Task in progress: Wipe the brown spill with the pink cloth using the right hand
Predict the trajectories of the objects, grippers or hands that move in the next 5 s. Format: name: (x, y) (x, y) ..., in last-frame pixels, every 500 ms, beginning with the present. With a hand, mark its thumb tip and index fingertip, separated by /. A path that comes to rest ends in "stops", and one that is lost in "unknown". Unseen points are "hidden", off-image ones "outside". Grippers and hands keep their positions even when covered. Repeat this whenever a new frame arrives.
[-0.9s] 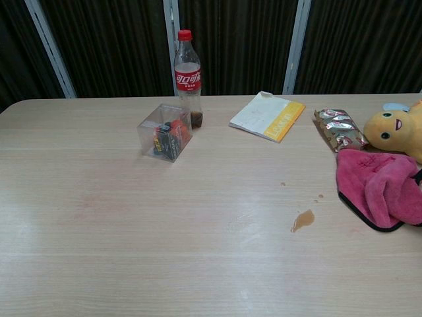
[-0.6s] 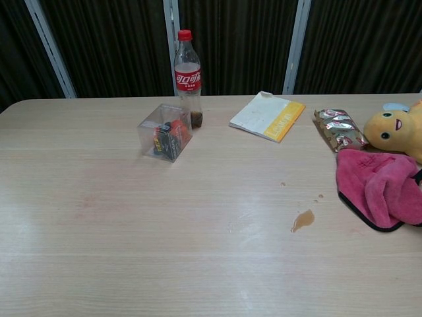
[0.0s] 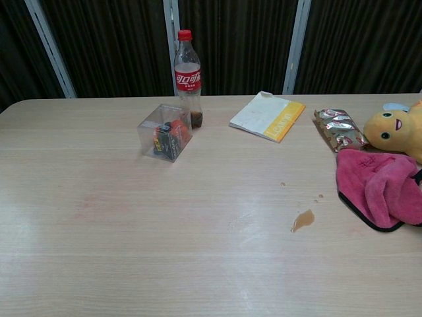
pink cloth: (381, 189) (381, 189) (381, 189) (381, 189) (381, 189) (376, 187) (331, 193) (267, 238) (264, 240) (309, 210) (358, 192)
right hand: outside outside (421, 201)/(400, 143) (419, 207)/(391, 155) (407, 201)/(389, 165) (390, 182)/(382, 162) (335, 183)/(329, 164) (266, 262)/(255, 238) (275, 258)/(265, 237) (327, 221)/(319, 201) (376, 190)/(369, 172)

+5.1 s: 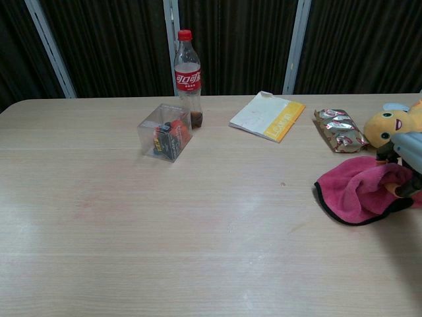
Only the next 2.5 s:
pink cloth: (368, 190) (383, 162) (393, 152) (390, 164) (383, 185) (380, 193)
right hand: (385, 185)/(378, 166) (399, 147)/(393, 128) (413, 135)/(406, 116) (411, 150)/(404, 130) (408, 168)/(393, 118) outside

